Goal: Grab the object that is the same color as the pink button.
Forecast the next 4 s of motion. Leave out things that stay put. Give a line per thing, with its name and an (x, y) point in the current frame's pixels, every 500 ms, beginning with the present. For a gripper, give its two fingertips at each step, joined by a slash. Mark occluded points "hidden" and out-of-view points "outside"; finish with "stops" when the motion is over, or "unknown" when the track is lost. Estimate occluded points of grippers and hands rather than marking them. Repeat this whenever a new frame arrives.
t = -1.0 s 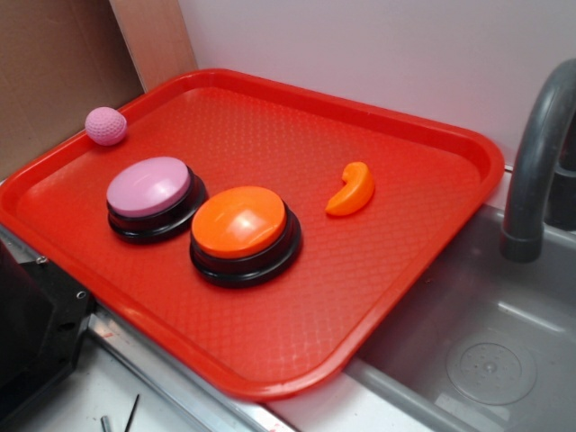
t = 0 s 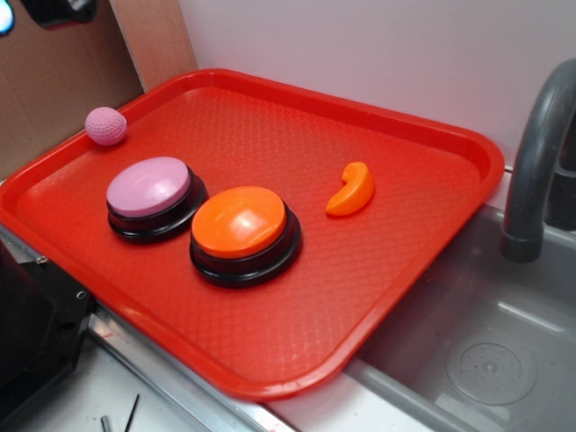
pink golf ball: (106, 126) (106, 126) (106, 126) (106, 126) (106, 127) (105, 129) (119, 102) (138, 67) (157, 32)
robot's right gripper: (10, 31)/(78, 18) (52, 81)/(120, 51) (78, 104)/(138, 74) (83, 124)/(137, 96) (84, 133)/(135, 107) (88, 145)/(136, 120) (102, 140)/(135, 123) (121, 101)/(155, 87) (146, 45)/(184, 37)

